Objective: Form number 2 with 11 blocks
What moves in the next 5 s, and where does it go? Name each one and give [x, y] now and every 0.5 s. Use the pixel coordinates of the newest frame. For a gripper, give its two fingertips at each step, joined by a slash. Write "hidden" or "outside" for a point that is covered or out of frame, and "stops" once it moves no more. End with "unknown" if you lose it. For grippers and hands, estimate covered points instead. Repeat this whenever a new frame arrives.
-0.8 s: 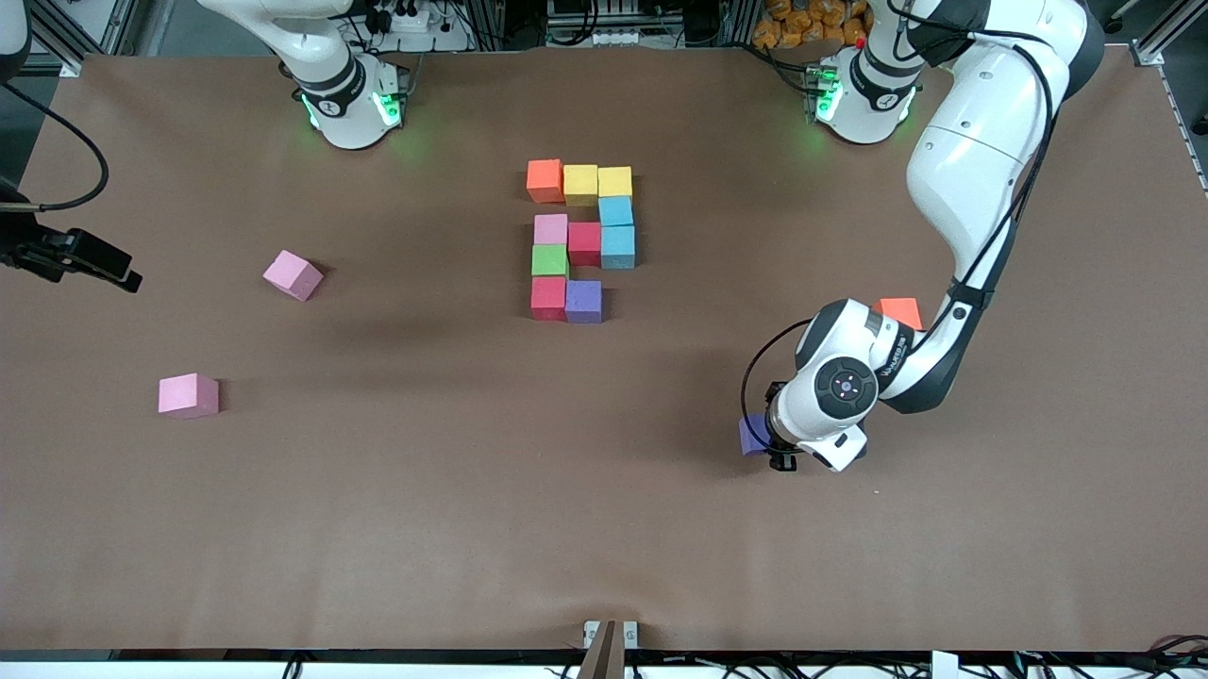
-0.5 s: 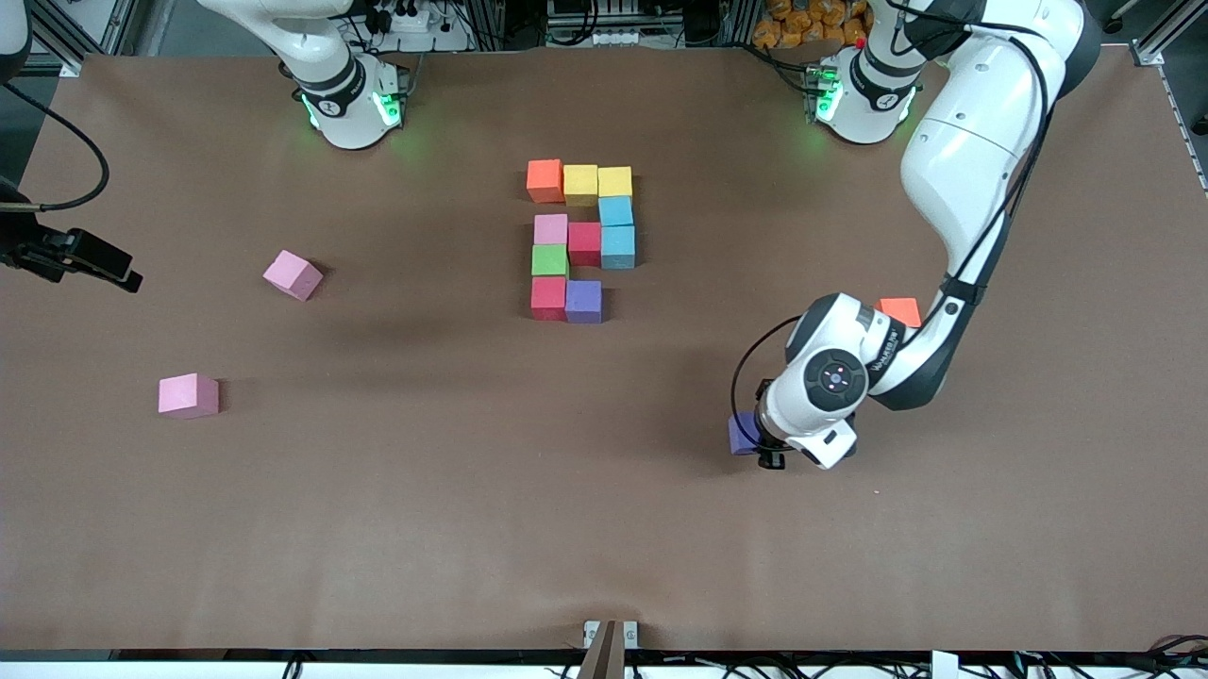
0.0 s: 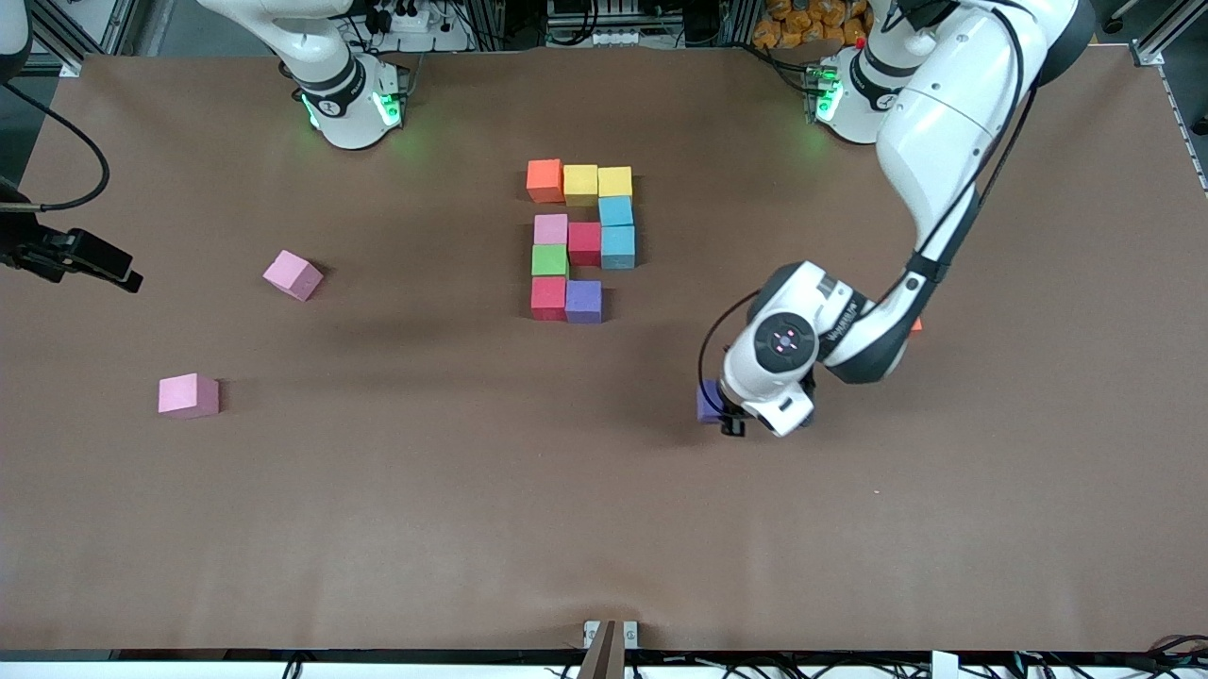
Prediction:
purple block: [715, 402] [679, 366] [643, 331] [621, 309] stops
robot's left gripper: [726, 420]/[727, 391] [673, 366]/[675, 339] [637, 333]/[640, 307] [627, 325]/[630, 300] [628, 326]/[631, 300] [627, 324]/[630, 299] [625, 322]/[628, 297] [624, 322]/[628, 291] [625, 323]/[631, 280] [635, 330]/[640, 286] [660, 359]/[665, 310]

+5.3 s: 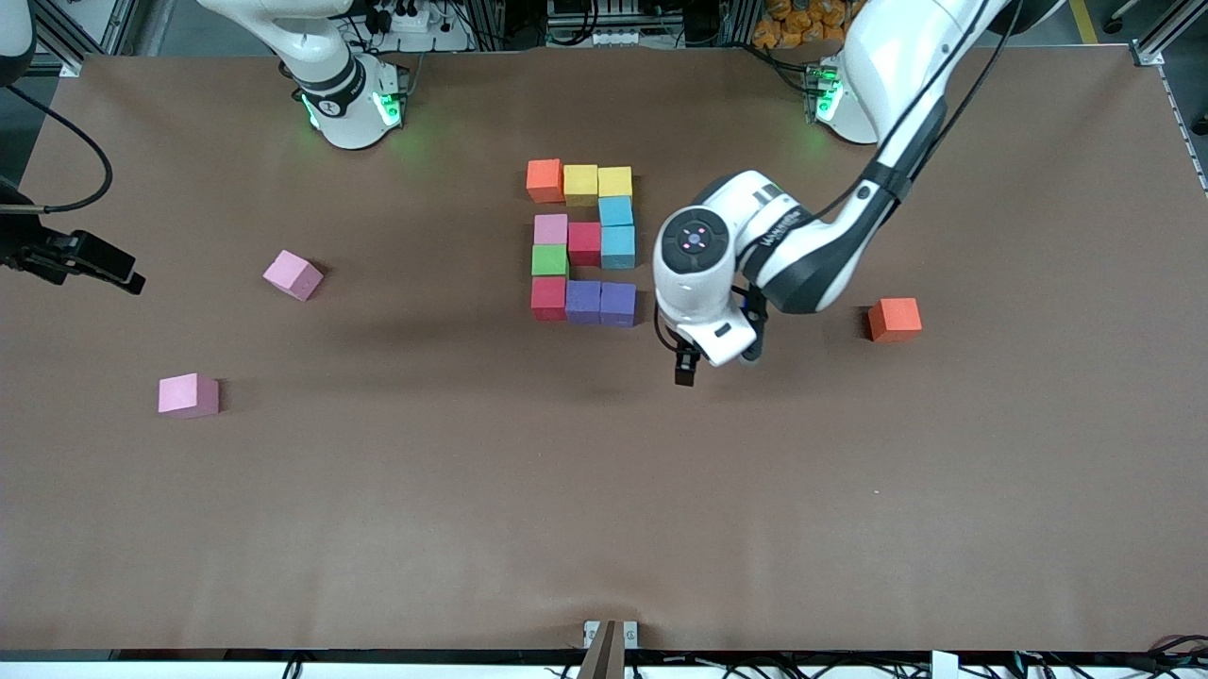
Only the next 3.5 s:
robot's left gripper: [686, 373]/[693, 321] [736, 388]/[748, 333] [784, 366]/[816, 315] [838, 333]/[886, 292] [930, 286]/[996, 266] [993, 234]/[1069, 225] [1012, 220]/[1094, 216] [1013, 221]/[1095, 218]
robot's right gripper: [68, 278]/[139, 287] [74, 279]/[144, 287] [84, 279]/[155, 286] [88, 276]/[160, 283] [108, 269]/[177, 281] [103, 266]/[176, 276] [94, 266]/[170, 274] [58, 254]/[137, 258]

